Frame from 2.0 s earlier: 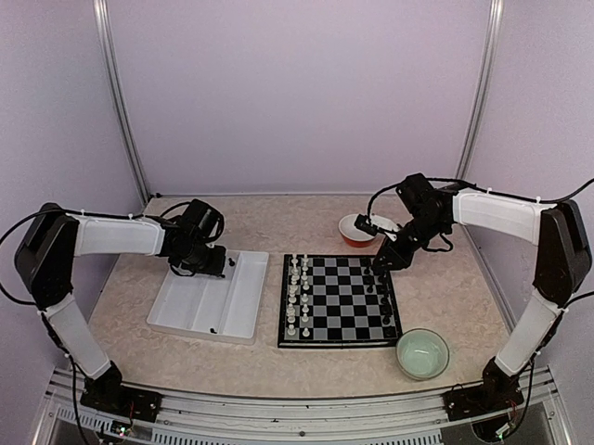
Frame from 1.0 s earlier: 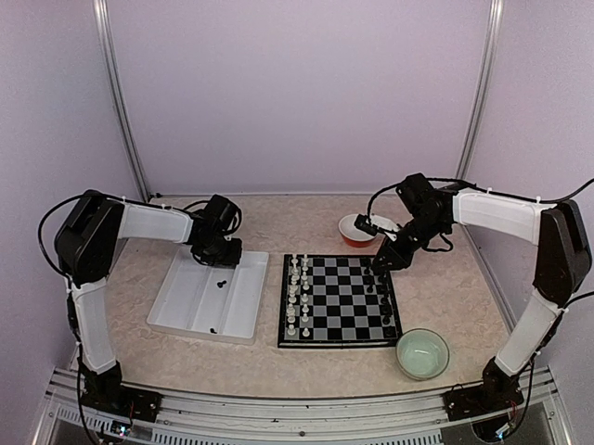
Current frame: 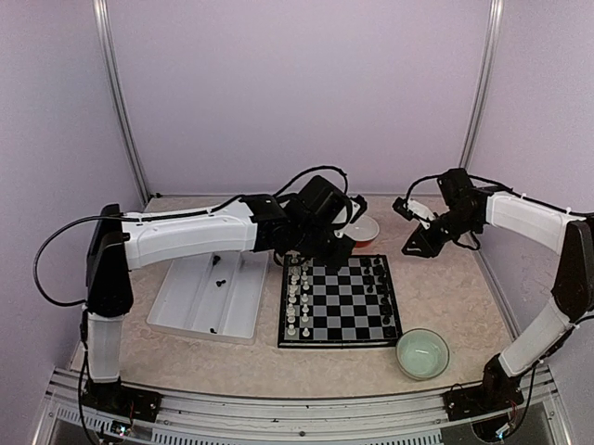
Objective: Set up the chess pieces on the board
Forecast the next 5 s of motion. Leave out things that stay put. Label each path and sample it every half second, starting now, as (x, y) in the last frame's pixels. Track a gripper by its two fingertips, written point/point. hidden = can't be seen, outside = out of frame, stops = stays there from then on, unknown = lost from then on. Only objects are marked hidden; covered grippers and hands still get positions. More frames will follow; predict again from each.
robot's left gripper: (345, 251)/(347, 252) (367, 284)/(369, 286) (371, 297)/(372, 298) (370, 301)/(372, 302) (370, 297)/(374, 300) (360, 293)/(371, 300) (248, 252)/(260, 260) (216, 259)/(224, 269) (214, 268)/(220, 277) (214, 276)/(218, 282) (217, 279)/(219, 282)
robot's right gripper: (404, 251)/(408, 246) (417, 260)/(422, 255) (415, 258)/(420, 253) (415, 258)/(420, 253) (414, 258)/(420, 253) (414, 258)/(419, 253) (413, 258)/(418, 253) stops

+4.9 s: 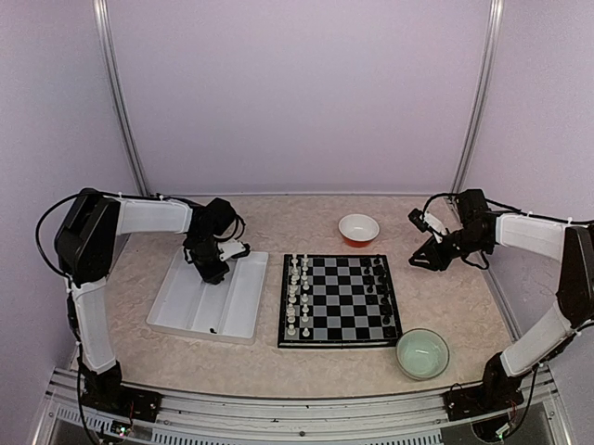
black pawn: (218, 280) (242, 259) (268, 241) (302, 249) (302, 249) (303, 250) (305, 251) (344, 272) (368, 297) (374, 309) (374, 310)
robot's left gripper: (215, 279)/(218, 283) (215, 265)/(217, 268) (262, 243)/(265, 246) (298, 254)/(301, 257) (300, 252)/(303, 255) (299, 253)/(302, 256) (293, 247)/(301, 254) (271, 239)/(281, 247) (265, 238)/(275, 246) (252, 234)/(262, 239) (252, 235)/(262, 241)
robot's right gripper: (411, 261)/(416, 256) (406, 251)/(410, 246) (340, 225)/(342, 219) (308, 231)/(308, 226) (302, 245)/(302, 239) (303, 251)/(303, 247) (305, 249)/(305, 248) (352, 267)/(352, 265) (376, 296)/(376, 295) (376, 309)/(376, 308) (373, 310)/(373, 305)

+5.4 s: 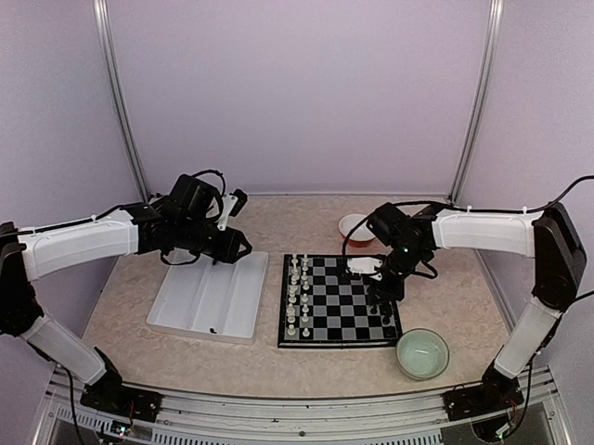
black pawn: (215, 260) hidden hidden (215, 260) hidden hidden hidden (215, 259) (231, 248) (256, 251) (262, 241)
robot's left gripper: (239, 245)/(250, 249) (211, 256)/(223, 257) (215, 253)/(229, 254) (213, 254)/(229, 255) (215, 258)/(229, 259) (218, 259)/(225, 259) (218, 259)/(222, 260) (215, 250)/(219, 250) (237, 242)/(240, 241) (260, 245)/(262, 242) (265, 234)/(267, 231)
robot's right gripper: (370, 304)/(371, 297) (364, 287)/(365, 279) (366, 290)/(367, 283) (368, 292)/(369, 285) (368, 294)/(368, 286) (367, 293)/(367, 287) (366, 294)/(366, 288) (359, 284)/(359, 278) (322, 268)/(322, 260) (267, 272)/(265, 262) (269, 265)/(267, 254)

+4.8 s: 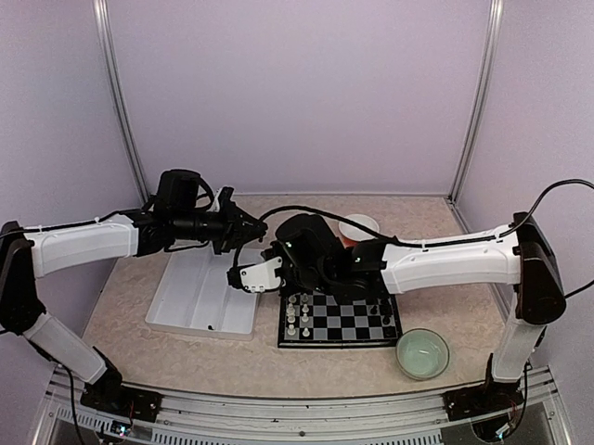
black pawn: (261, 237) (263, 246) (267, 248) (271, 247) (275, 248) (277, 248) (277, 247) hidden hidden hidden (336, 301)
robot's left gripper: (264, 231)/(266, 228) (264, 240)/(266, 237) (269, 242)/(270, 238) (272, 242)/(273, 238) (275, 242)/(276, 238) (277, 242)/(278, 238) (279, 241)/(280, 237) (277, 246)/(280, 236) (250, 244)/(256, 234) (244, 241)/(250, 232) (242, 241)/(248, 233)
robot's right gripper: (265, 265)/(264, 254) (270, 265)/(268, 253) (277, 260)/(275, 248) (279, 258)/(277, 246) (274, 257)/(272, 248) (271, 256)/(270, 249) (272, 253)/(271, 248) (272, 254)/(271, 252) (275, 269)/(275, 267) (329, 255)/(330, 253) (335, 295)/(335, 294)

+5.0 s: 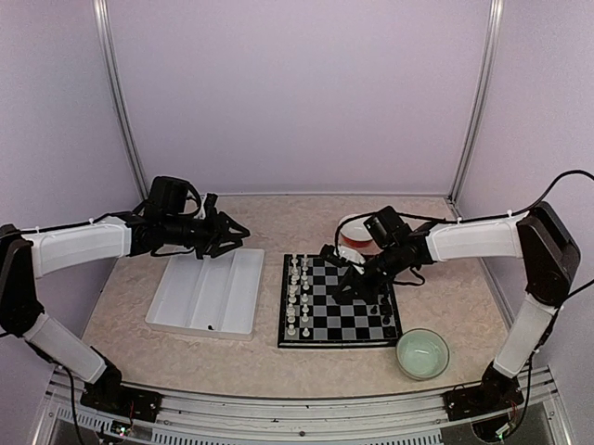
black pawn: (336, 300) (337, 310) (337, 311) (336, 312) (332, 312) (358, 312) (373, 317) (375, 321) stops
robot's left gripper: (241, 242)/(248, 233) (236, 243)/(244, 236) (239, 247)/(247, 241) (243, 253)/(251, 246) (246, 255)/(255, 249) (248, 255)/(257, 249) (251, 256)/(260, 250) (252, 257)/(261, 251) (250, 259)/(263, 251) (232, 213)/(268, 219) (160, 211)/(191, 209)
robot's right gripper: (335, 296)/(336, 295) (337, 303)/(339, 296) (341, 307)/(342, 298) (337, 315)/(338, 306) (331, 313)/(331, 311) (357, 304)/(357, 303) (373, 317)/(373, 315) (374, 318)/(374, 317) (373, 322)/(374, 315) (362, 274)/(364, 260) (374, 263)/(377, 250)

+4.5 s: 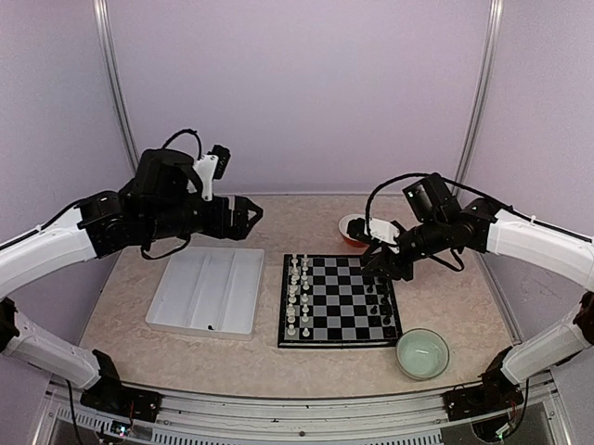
white divided tray: (208, 291) (208, 291) (208, 291) (210, 296) (211, 296) (209, 297) (205, 306) stops
black pawn: (211, 327) (211, 327) (211, 327) hidden (221, 333) (219, 334) hidden (193, 340) (192, 335) hidden hidden
robot's left gripper: (223, 206)/(260, 212) (163, 215)/(190, 213) (199, 312)/(211, 311) (214, 333)/(223, 334) (218, 304)/(220, 304) (209, 327)/(225, 331) (194, 346)/(204, 349) (213, 308)/(228, 312) (185, 329)/(198, 332) stops
robot's right gripper: (363, 273)/(365, 258) (374, 263)/(377, 250) (370, 271)/(373, 258) (370, 274)/(373, 261) (370, 274)/(373, 262) (369, 277)/(372, 264) (368, 278)/(371, 265) (369, 279)/(372, 266) (376, 277)/(379, 264) stops

